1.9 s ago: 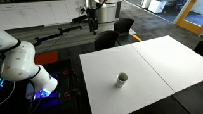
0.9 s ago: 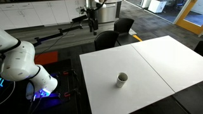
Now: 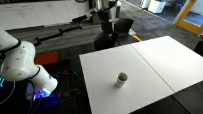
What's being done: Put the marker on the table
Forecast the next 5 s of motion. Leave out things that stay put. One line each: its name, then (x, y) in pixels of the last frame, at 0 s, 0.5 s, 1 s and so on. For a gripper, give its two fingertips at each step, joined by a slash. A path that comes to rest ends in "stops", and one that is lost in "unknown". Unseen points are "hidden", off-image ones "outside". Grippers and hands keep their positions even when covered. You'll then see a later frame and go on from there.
gripper: (110, 39)/(106, 36) (117, 42)/(111, 39) (121, 53)/(113, 48) (123, 59)/(115, 53) (122, 65)/(114, 59) (122, 67)/(114, 61) (122, 68)/(113, 62) (122, 70)/(113, 64) (125, 74)/(117, 69) (126, 78)/(119, 72) (126, 76)/(121, 72)

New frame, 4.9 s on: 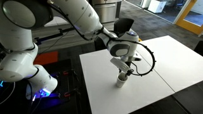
gripper: (126, 77)/(121, 72) (127, 76)/(122, 73) (126, 77)/(122, 74) (126, 78)/(122, 74) (126, 79)/(121, 75) (125, 80)/(120, 76) (124, 80)/(120, 77) (124, 80)/(120, 77) (123, 79)/(122, 78) (122, 79)/(122, 79) (123, 77)/(123, 77)

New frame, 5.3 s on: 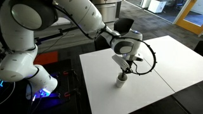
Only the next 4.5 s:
black and grey marker: (122, 78) (124, 73) (121, 65) (117, 58) (113, 58) (112, 60) (110, 64) (109, 67) (109, 68) (108, 69)
gripper: (124, 75)/(124, 75) (125, 70)/(125, 70) (123, 59)/(123, 59) (118, 54)/(118, 54) (114, 55)/(114, 55) (114, 58)/(114, 58) (113, 60)/(113, 60) (115, 62)/(112, 60) (123, 64)/(116, 60) (125, 63)/(117, 59)

